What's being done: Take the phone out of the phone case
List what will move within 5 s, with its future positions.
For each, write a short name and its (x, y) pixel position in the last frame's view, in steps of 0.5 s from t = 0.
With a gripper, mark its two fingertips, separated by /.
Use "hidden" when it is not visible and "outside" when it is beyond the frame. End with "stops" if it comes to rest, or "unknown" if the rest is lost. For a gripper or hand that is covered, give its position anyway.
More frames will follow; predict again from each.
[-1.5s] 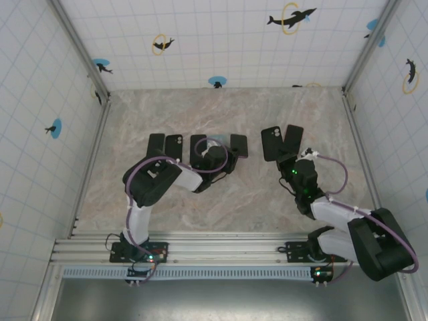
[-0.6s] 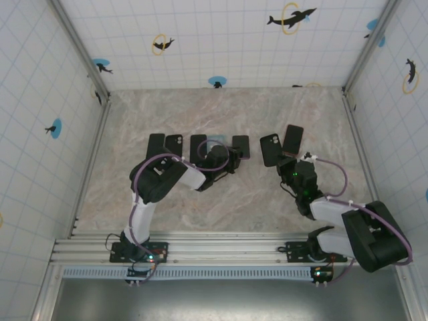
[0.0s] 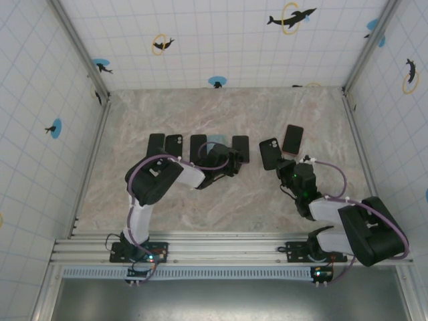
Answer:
black phone case: (271, 154) (270, 155) (270, 156) (262, 149) stops
robot's left gripper: (242, 162)/(243, 151) (243, 165)/(245, 151) (243, 164)/(244, 149) (244, 158)/(246, 143) (243, 157)/(245, 143) (244, 154)/(246, 139) (243, 154)/(244, 140) (243, 155)/(244, 140) (243, 155)/(245, 140) (245, 152)/(249, 133) (246, 150)/(252, 131)
robot's right gripper: (276, 157)/(276, 158) (276, 156)/(276, 157) (274, 160)/(274, 160) (266, 151)/(266, 153) (262, 148)/(264, 156) (258, 147)/(266, 161) (255, 140)/(262, 157) (259, 145)/(267, 164) (264, 140)/(273, 158) (281, 131)/(303, 137) (285, 137)/(306, 143)

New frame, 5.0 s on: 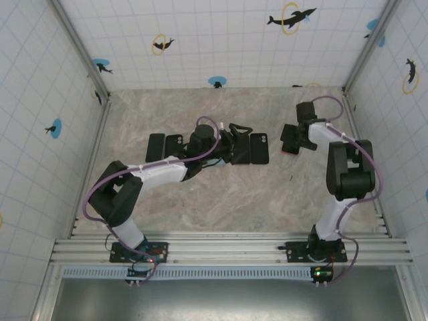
black phone with teal rim: (293, 139) (293, 139) (293, 139) (293, 140) (294, 142) (288, 142) (273, 138) (257, 134) (257, 136) (255, 134) (247, 118)
pink phone case: (293, 140) (293, 140) (293, 140) (293, 141) (294, 143) (288, 142) (273, 138) (257, 134) (257, 137) (255, 135) (247, 118)
robot's left gripper: (246, 150)/(252, 131) (248, 151)/(253, 132) (248, 151)/(253, 132) (249, 151)/(254, 132) (248, 151)/(253, 132) (246, 151)/(252, 133) (247, 125)/(260, 116) (250, 122)/(259, 119) (255, 122)/(257, 122) (253, 120)/(254, 119) (241, 105)/(242, 103)
robot's right gripper: (285, 137)/(307, 143) (282, 138)/(302, 144) (282, 141)/(301, 148) (284, 142)/(301, 147) (284, 142)/(300, 146) (285, 142)/(301, 146) (266, 133)/(282, 133) (249, 141)/(265, 138) (248, 144)/(264, 142) (246, 142)/(265, 139) (256, 132)/(268, 133)

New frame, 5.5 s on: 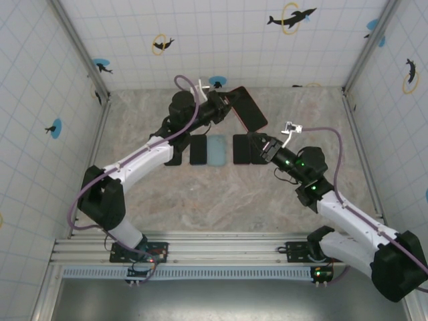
black phone with teal rim: (247, 109) (247, 109) (246, 107) (245, 109) (243, 113) (239, 121) (229, 136) (226, 145) (225, 146) (224, 146) (221, 144)
pink phone case: (247, 110) (247, 109) (246, 107) (245, 109) (243, 113) (239, 122) (229, 136) (226, 144) (226, 145) (224, 145) (221, 143)
robot's left gripper: (239, 96)/(239, 94) (238, 96)/(238, 95) (237, 95)/(237, 93) (236, 96)/(236, 95) (235, 101)/(235, 99) (233, 106)/(234, 105) (230, 123)/(231, 125) (228, 133)/(228, 135) (229, 132)/(229, 134) (227, 130)/(227, 132) (225, 128)/(225, 130)
robot's right gripper: (248, 133)/(251, 134) (248, 130)/(249, 131) (246, 131)/(247, 131) (247, 131)/(247, 131) (246, 137)/(247, 137) (251, 148)/(259, 143) (243, 167)/(245, 156) (234, 171)/(234, 161) (231, 168)/(231, 161) (230, 165)/(230, 162) (227, 163)/(227, 160)

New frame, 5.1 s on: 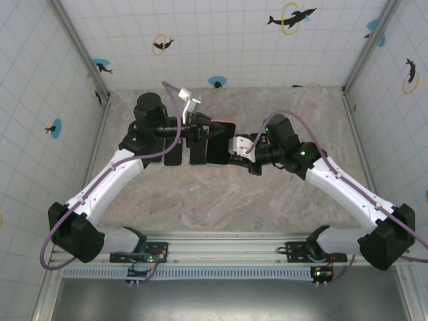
black phone with teal rim: (221, 143) (222, 140) (223, 137) (224, 134) (223, 132) (223, 130) (227, 128) (234, 124) (245, 117) (255, 115) (257, 116)
pink phone case: (221, 142) (222, 140) (223, 137) (224, 135) (223, 132) (223, 130) (227, 130) (234, 126) (246, 119) (255, 118) (257, 119)
robot's left gripper: (226, 128)/(226, 130) (227, 126)/(227, 127) (227, 124)/(228, 125) (214, 113)/(214, 113) (212, 113)/(212, 112) (214, 117)/(214, 115) (217, 118)/(217, 115) (218, 124)/(219, 112) (224, 132)/(224, 118) (246, 148)/(247, 135) (255, 136)/(254, 125)
robot's right gripper: (227, 163)/(227, 160) (227, 158)/(228, 153) (227, 152)/(229, 145) (234, 144)/(236, 140) (232, 138)/(233, 139) (231, 136)/(231, 138) (235, 133)/(234, 134) (240, 130)/(240, 131) (253, 124)/(253, 125) (262, 125)/(262, 126) (262, 125)/(262, 126)

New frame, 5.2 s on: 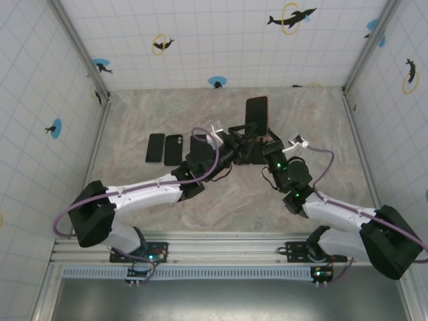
black phone with teal rim: (257, 116) (263, 116) (261, 116) (261, 116) (262, 118) (263, 116) (264, 116) (264, 124) (269, 131) (277, 139) (282, 142)
pink phone case: (257, 119) (263, 119) (261, 119) (262, 119) (263, 120) (264, 120) (265, 120) (286, 118) (306, 122) (313, 134) (313, 139)
robot's left gripper: (257, 136)/(256, 125) (260, 143)/(259, 134) (262, 142)/(262, 134) (258, 137)/(258, 129) (263, 131)/(262, 123) (264, 125)/(264, 123) (266, 126)/(265, 125) (267, 139)/(267, 137) (270, 142)/(270, 141) (279, 146)/(279, 145) (285, 152)/(286, 151)
robot's right gripper: (263, 126)/(263, 127) (269, 125)/(269, 126) (268, 125)/(268, 126) (266, 126)/(266, 126) (267, 127)/(267, 128) (268, 127)/(268, 127) (271, 127)/(271, 128) (291, 125)/(292, 126) (318, 125)/(318, 126) (318, 140)/(319, 141) (319, 147)/(319, 148)

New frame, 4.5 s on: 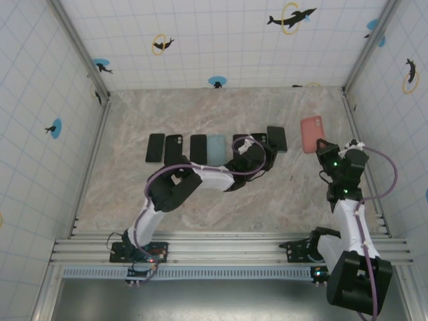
black phone with teal rim: (277, 139) (282, 142) (286, 146) (286, 149) stops
pink phone case: (313, 134) (313, 139) (312, 146) (310, 151) (309, 153) (307, 153) stops
robot's left gripper: (279, 146)/(279, 145) (285, 152)/(286, 151) (289, 152)/(289, 149) (290, 161)/(291, 152) (291, 169)/(292, 157) (294, 168)/(296, 155) (288, 148)/(290, 132) (285, 152)/(288, 136) (284, 153)/(287, 137) (261, 140)/(272, 126) (159, 144)/(182, 143)
robot's right gripper: (318, 140)/(319, 141) (319, 147)/(319, 148) (317, 152)/(317, 153) (316, 155)/(316, 157) (314, 158)/(314, 160) (313, 158)/(313, 159) (309, 151)/(310, 155) (309, 147)/(314, 156) (309, 150)/(320, 160) (303, 137)/(321, 147) (290, 154)/(312, 157)

